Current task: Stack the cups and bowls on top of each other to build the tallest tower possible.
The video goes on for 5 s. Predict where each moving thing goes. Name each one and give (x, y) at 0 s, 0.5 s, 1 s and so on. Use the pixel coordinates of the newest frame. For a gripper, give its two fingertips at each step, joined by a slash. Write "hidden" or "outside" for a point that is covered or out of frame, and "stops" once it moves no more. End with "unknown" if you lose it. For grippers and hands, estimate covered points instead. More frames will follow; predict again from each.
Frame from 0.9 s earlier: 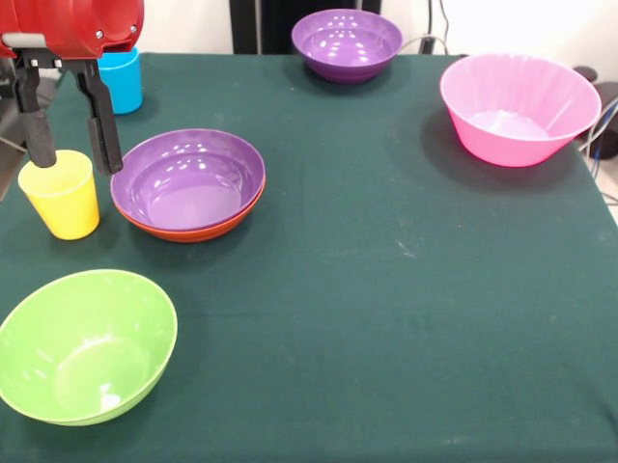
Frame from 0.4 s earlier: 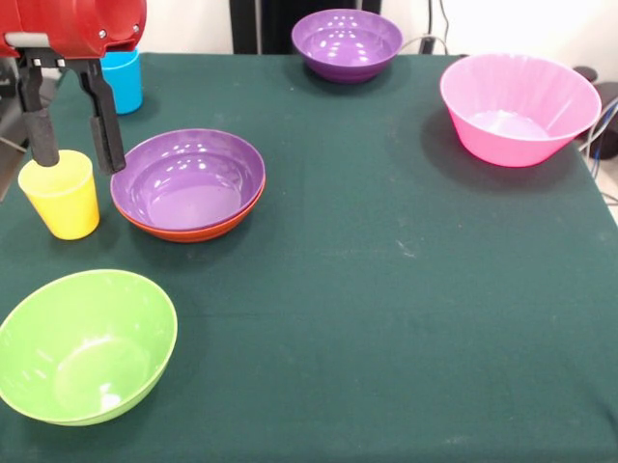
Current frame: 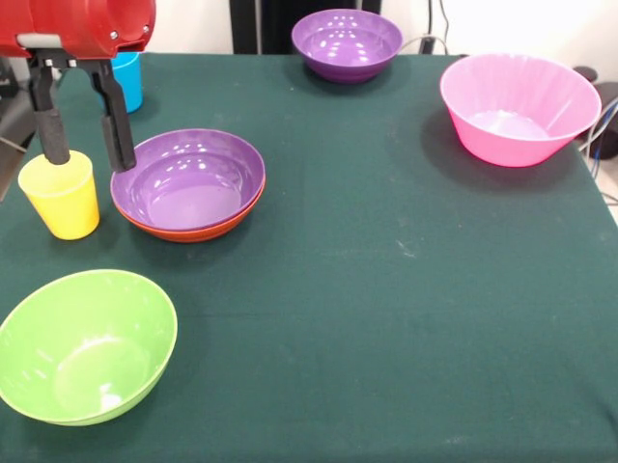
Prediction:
robot gripper: (59, 161)/(125, 169) (85, 136)/(152, 142) (83, 126)/(151, 131) (80, 128)/(148, 133) (74, 131)/(143, 136) (75, 157)/(142, 163) (106, 211)/(175, 219) (168, 270)/(234, 279) (167, 325)/(228, 338) (170, 360)/(225, 376) (155, 363)/(208, 379)

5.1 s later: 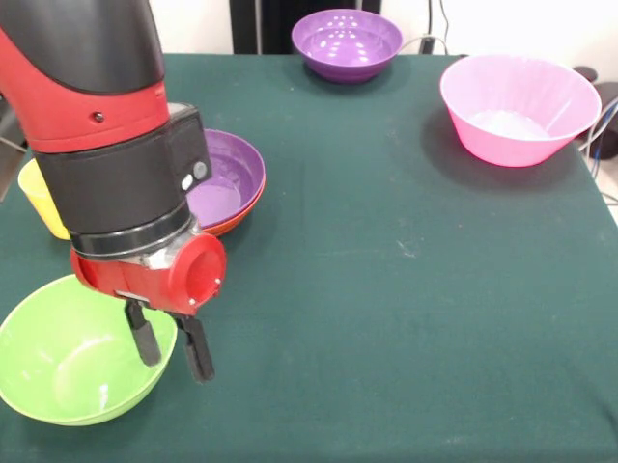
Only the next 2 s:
robot gripper: (152, 362)/(204, 378) (108, 329)/(159, 344) (72, 280)/(132, 293) (20, 226)/(90, 237) (4, 208)/(73, 221)

